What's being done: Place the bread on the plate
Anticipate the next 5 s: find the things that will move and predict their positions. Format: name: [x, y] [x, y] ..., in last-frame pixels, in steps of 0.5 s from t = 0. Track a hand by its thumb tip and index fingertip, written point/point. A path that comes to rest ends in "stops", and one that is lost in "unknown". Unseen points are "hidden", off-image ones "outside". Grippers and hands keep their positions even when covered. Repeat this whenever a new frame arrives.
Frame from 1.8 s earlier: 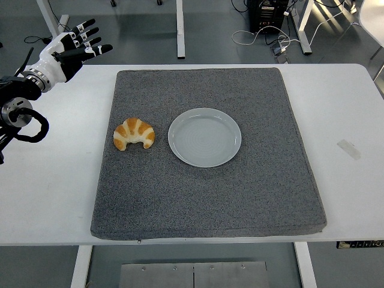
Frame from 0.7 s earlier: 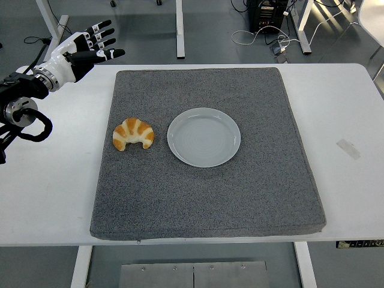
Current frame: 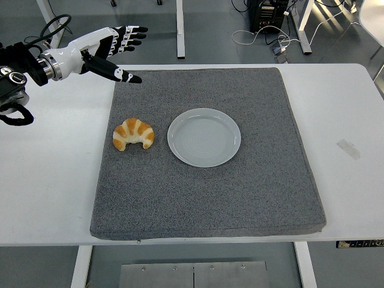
croissant: [134, 133] [134, 133] [134, 133] [134, 133] [134, 133] [134, 133] [134, 133] [133, 132] [132, 129] [132, 109] [163, 103]
black and white robot hand: [142, 81]/[148, 29] [103, 99]/[121, 46] [105, 135]/[127, 87] [121, 143]/[143, 97] [133, 142]/[152, 97] [133, 146]/[152, 101] [136, 149]/[155, 105] [132, 145]/[147, 112] [130, 140]/[143, 114] [129, 119]/[142, 95] [160, 113]/[174, 90]

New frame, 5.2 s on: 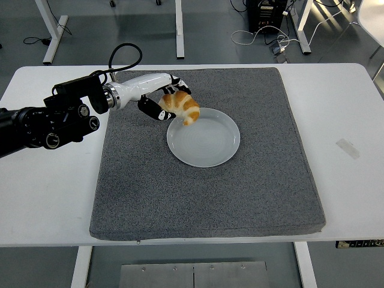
croissant: [179, 106] [212, 117] [202, 132] stops
black and white robot hand: [176, 116]/[191, 93] [207, 126]/[224, 105] [198, 141]/[214, 120] [199, 142]/[214, 121] [201, 143]/[217, 117] [193, 139]/[210, 97] [168, 88]/[166, 43] [146, 61]/[134, 24] [114, 46]/[95, 16] [87, 36]/[68, 8] [79, 39]/[59, 22]

